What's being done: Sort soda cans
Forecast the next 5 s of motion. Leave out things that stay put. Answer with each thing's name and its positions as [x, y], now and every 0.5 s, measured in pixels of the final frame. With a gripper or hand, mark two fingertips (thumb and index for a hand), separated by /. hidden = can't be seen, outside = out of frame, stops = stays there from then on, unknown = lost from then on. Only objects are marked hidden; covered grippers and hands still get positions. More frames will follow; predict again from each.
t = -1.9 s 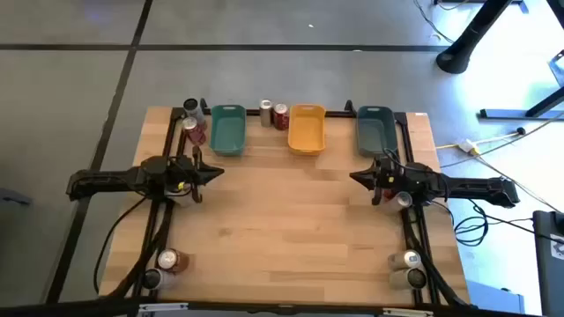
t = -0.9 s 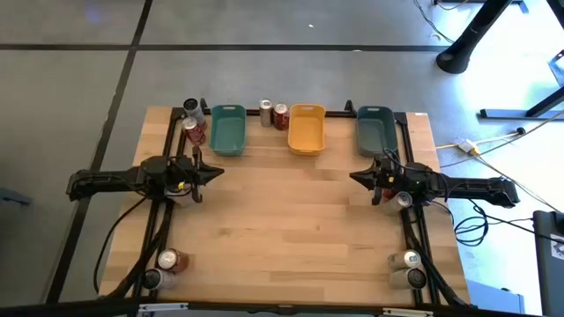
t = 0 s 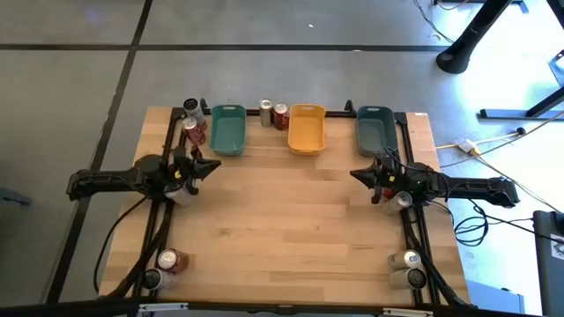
robot's left gripper: [221, 163]/[221, 163] [207, 131]/[207, 131] [202, 101]/[203, 101] [185, 94]/[185, 94] [187, 103]/[188, 103] [184, 102]/[191, 104] [177, 102]/[195, 107] [176, 102]/[196, 107] [178, 103]/[200, 110] [179, 119]/[200, 123] [180, 121]/[201, 122]
robot's right gripper: [351, 172]/[351, 171] [357, 153]/[357, 153] [354, 158]/[354, 158] stops

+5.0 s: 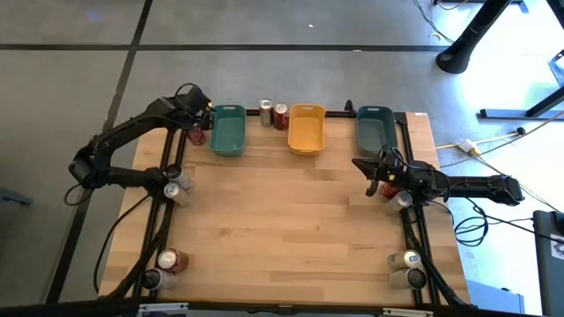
dark red soda can: [194, 131] [194, 131] [195, 130] [195, 129] [199, 118] [211, 114] [218, 116] stops
robot's left gripper: [180, 121]/[201, 122] [181, 124]/[202, 124] [184, 125]/[200, 126] [186, 123]/[202, 125] [197, 105]/[214, 108] [206, 103]/[223, 106] [211, 106]/[227, 110] [212, 103]/[228, 107] [210, 110]/[226, 113] stops

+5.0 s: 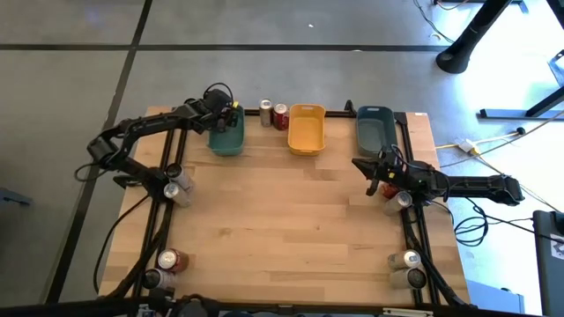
hand on the left: outside outside outside outside outside outside [241, 307]/[237, 286] [244, 293]/[241, 274] [247, 284]/[245, 268] stops
robot's left gripper: [210, 108]/[227, 113] [223, 91]/[239, 98] [249, 96]/[261, 110] [250, 92]/[264, 108] [253, 83]/[267, 98] [273, 76]/[286, 92] [282, 90]/[289, 109] [279, 97]/[285, 115] [280, 98]/[286, 116] [281, 103]/[286, 119] [281, 105]/[286, 117]

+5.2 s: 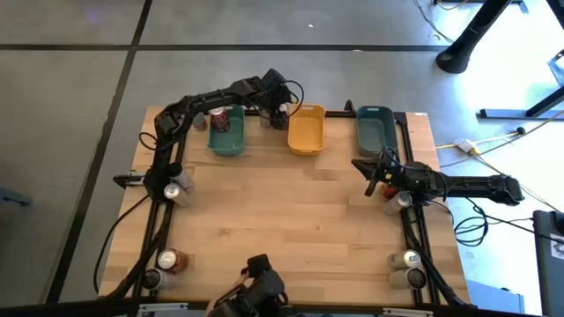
red cola can: [281, 117] [282, 115] [283, 113] [273, 105] [244, 108] [238, 121] stops
hand on the left: [250, 282]/[247, 271] [252, 283]/[248, 273] [248, 300]/[245, 283] [227, 313]/[220, 303] outside outside outside outside outside outside outside
hand on the right: outside outside outside outside [24, 47]/[17, 52] [131, 51]/[124, 56] [219, 64]/[210, 70] [322, 60]/[313, 65] [399, 78]/[390, 85] [470, 103]/[460, 107] [527, 122]/[516, 125]
robot's left gripper: [282, 105]/[286, 117] [283, 101]/[287, 114] [283, 96]/[288, 110] [269, 86]/[276, 101] [238, 92]/[249, 104] [231, 106]/[242, 117] [230, 106]/[242, 114] [231, 112]/[242, 120] [231, 113]/[242, 121] [230, 113]/[243, 121] [229, 106]/[246, 118]

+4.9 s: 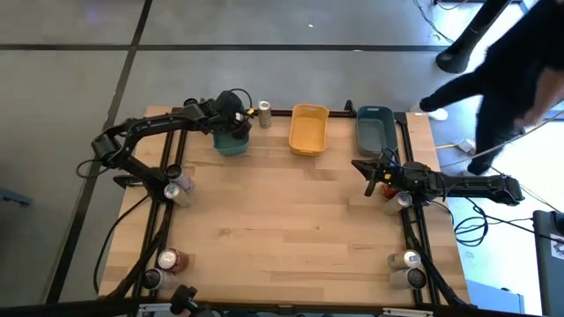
robot's left gripper: [229, 109]/[245, 121] [232, 95]/[248, 110] [237, 121]/[250, 140] [238, 161]/[246, 183] [215, 190]/[226, 209] [191, 217]/[206, 232] [171, 235]/[189, 251] [164, 247]/[183, 262] [163, 249]/[181, 266] [161, 255]/[178, 273] [163, 253]/[178, 269]

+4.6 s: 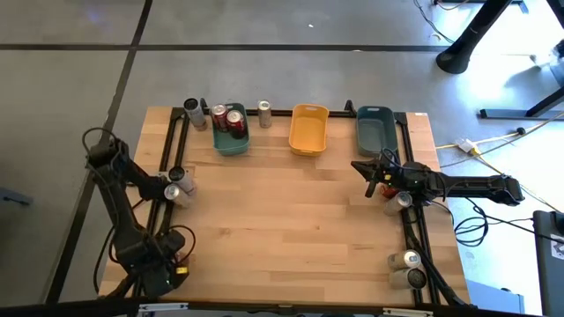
red soda can: [174, 261] [177, 260] [179, 258] [200, 230] [225, 180] [227, 144] [225, 135] stops
robot's left gripper: [161, 255]/[178, 273] [163, 254]/[178, 268] [171, 248]/[183, 261] [197, 211]/[209, 226] [218, 160]/[229, 175] [212, 125]/[224, 137] [211, 123]/[222, 134] [214, 129]/[224, 140] [216, 126]/[227, 137] [214, 122]/[228, 135] [218, 112]/[234, 127]

